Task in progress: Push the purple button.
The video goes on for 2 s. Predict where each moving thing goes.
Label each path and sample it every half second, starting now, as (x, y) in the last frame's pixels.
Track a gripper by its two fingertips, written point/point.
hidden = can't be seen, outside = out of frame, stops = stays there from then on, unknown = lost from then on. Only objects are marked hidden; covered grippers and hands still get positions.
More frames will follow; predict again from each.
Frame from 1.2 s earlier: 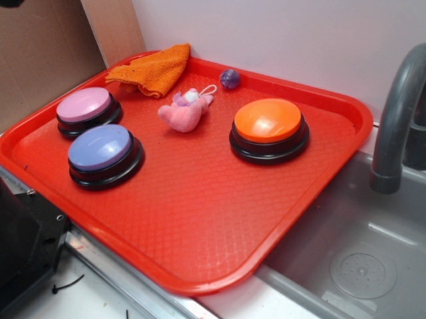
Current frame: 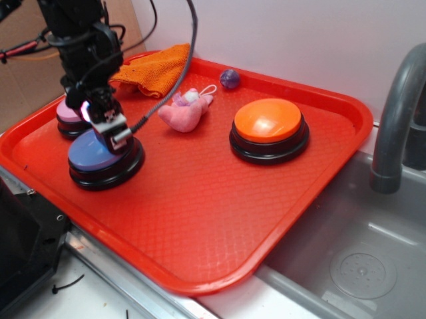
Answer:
robot's right gripper: (101, 119)/(125, 141) (117, 130)/(140, 155) (94, 101)/(118, 123) (82, 89)/(108, 110) (75, 80)/(102, 101)

